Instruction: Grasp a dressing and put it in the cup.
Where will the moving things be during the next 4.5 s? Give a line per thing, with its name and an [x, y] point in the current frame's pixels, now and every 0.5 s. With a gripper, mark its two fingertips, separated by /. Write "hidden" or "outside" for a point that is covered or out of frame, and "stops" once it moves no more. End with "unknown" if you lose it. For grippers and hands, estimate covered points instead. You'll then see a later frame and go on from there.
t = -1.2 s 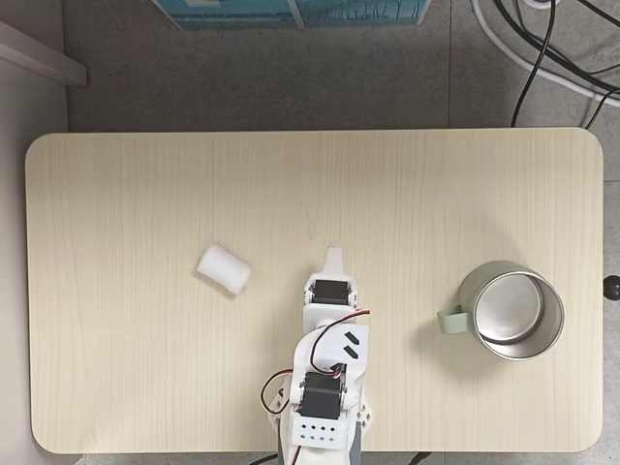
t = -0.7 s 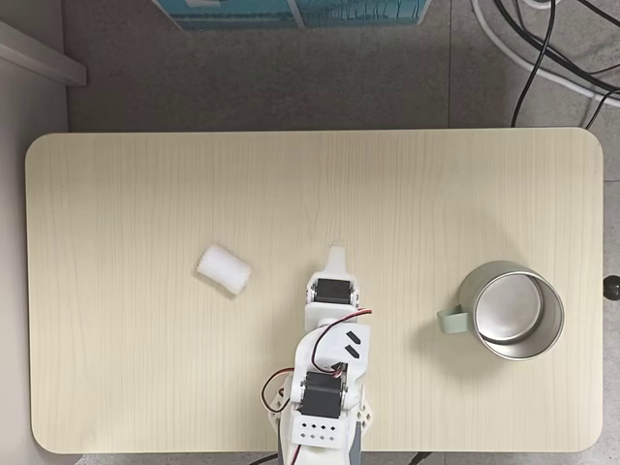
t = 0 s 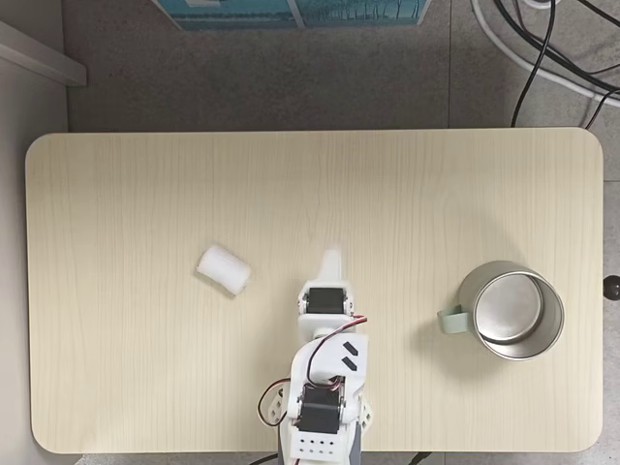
white gauze roll: [224, 269] hidden hidden hidden [229, 264] [295, 269] [361, 274] [423, 281] [470, 294] [517, 307]
white robot gripper: [332, 249]/[333, 242] [284, 256]/[276, 262] [235, 264]/[219, 282] [247, 246]/[217, 280] [235, 254]/[216, 279] [299, 257]/[284, 280] [362, 260]/[352, 282] [423, 265]/[416, 285] [474, 276]/[464, 297] [526, 288]/[512, 309]

